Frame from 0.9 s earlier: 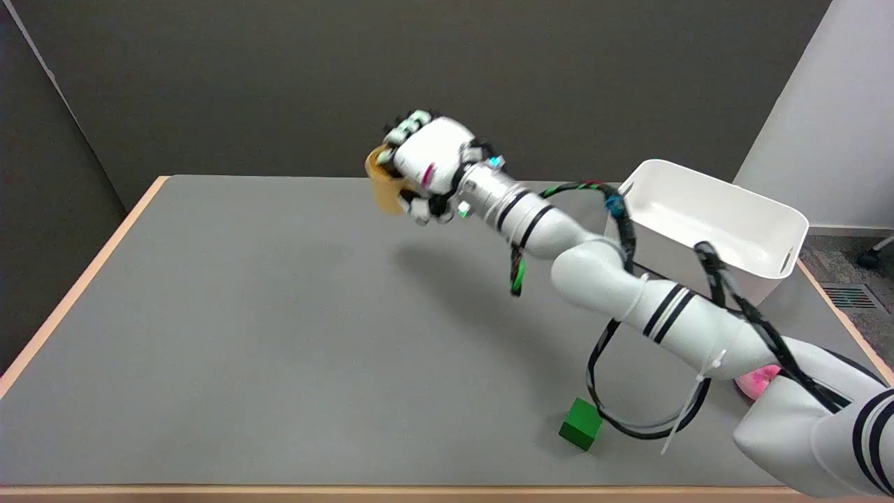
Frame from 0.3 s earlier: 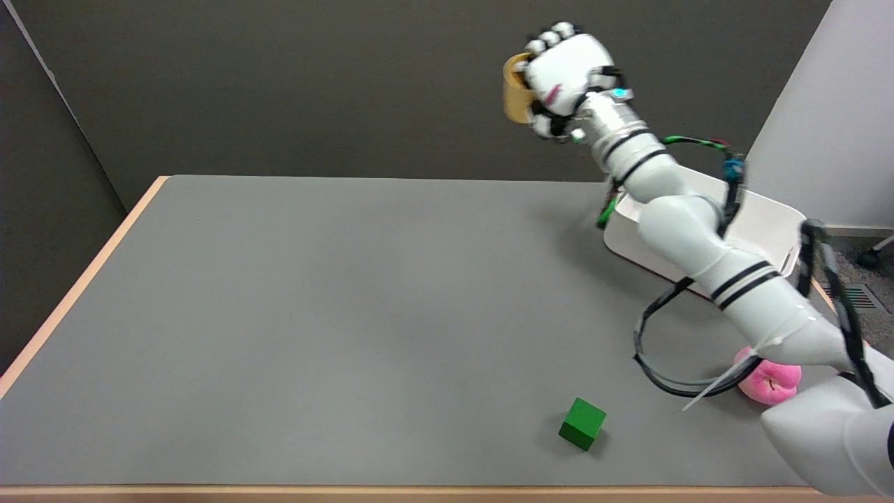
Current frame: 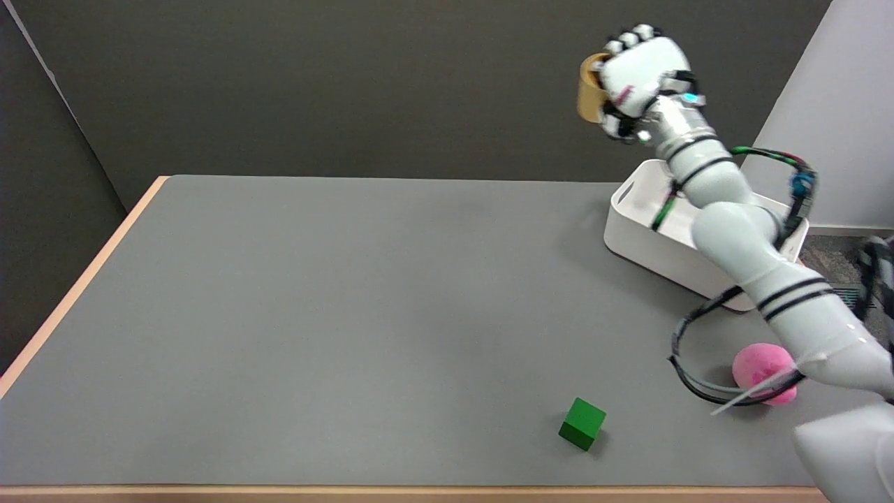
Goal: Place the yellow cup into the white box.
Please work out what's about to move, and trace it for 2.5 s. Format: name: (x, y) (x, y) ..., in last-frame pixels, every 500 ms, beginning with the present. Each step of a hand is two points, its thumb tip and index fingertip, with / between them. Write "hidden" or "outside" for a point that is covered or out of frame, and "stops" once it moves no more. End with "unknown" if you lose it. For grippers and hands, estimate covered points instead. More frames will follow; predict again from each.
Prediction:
yellow cup: (598, 88) (697, 122) (715, 186) (700, 206) (691, 218) (691, 218)
white robot hand: (608, 116)/(595, 66) (705, 152)/(698, 99) (725, 214)/(718, 165) (678, 215)/(689, 151) (635, 173)/(657, 96) (613, 110)/(634, 27)

